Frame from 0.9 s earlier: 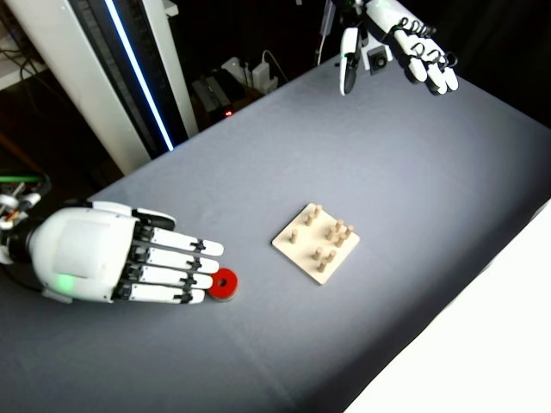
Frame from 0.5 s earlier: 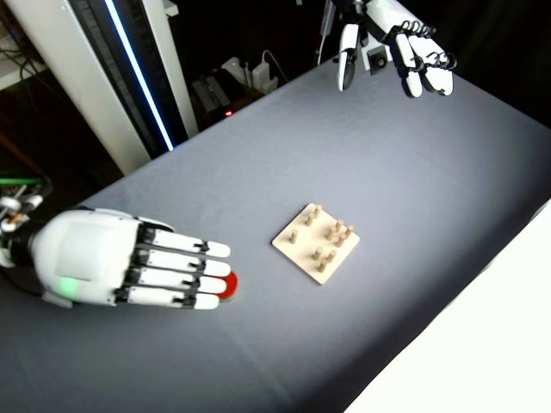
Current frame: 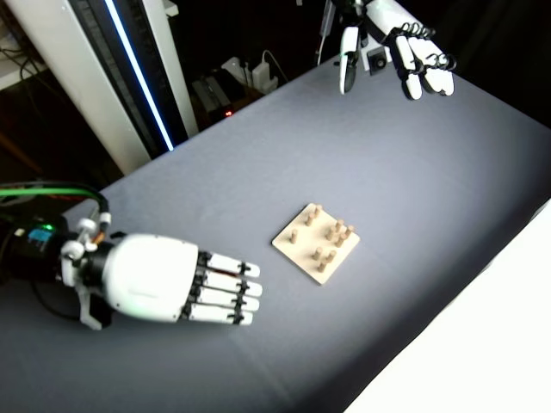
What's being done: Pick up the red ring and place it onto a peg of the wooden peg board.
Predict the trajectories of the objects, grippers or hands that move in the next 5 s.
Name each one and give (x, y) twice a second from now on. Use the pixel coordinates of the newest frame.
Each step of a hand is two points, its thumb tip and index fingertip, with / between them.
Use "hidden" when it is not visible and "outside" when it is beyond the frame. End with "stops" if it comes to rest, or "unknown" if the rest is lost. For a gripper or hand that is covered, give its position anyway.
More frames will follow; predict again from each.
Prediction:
left robot hand: (195, 263)/(257, 272) (198, 275)/(248, 286) (200, 275)/(234, 285) (201, 274)/(233, 283) (189, 276)/(252, 287) (191, 279)/(243, 294) (197, 274)/(239, 289) (202, 268)/(237, 281) (219, 254)/(248, 263) (270, 221)/(300, 222) (281, 226)/(310, 227)

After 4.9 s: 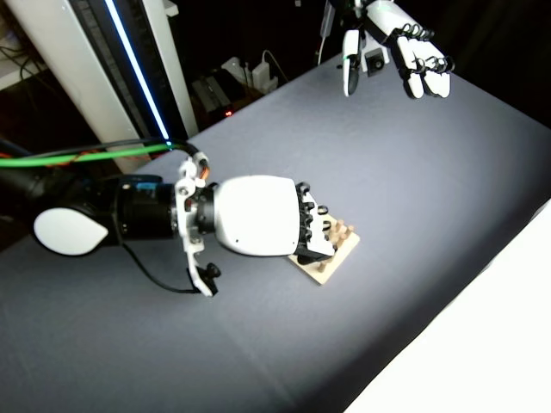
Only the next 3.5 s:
left robot hand: (281, 225)/(310, 226) (281, 228)/(310, 228) (280, 231)/(309, 231) (278, 227)/(317, 221) (268, 212)/(330, 195) (208, 203)/(279, 186) (148, 193)/(228, 178) (112, 188)/(197, 173)
right robot hand: (349, 94)/(416, 96) (348, 93)/(415, 96) (347, 93)/(415, 97) (347, 93)/(415, 97) (347, 87)/(417, 92) (349, 60)/(431, 67) (351, 33)/(445, 42) (352, 16)/(454, 27)

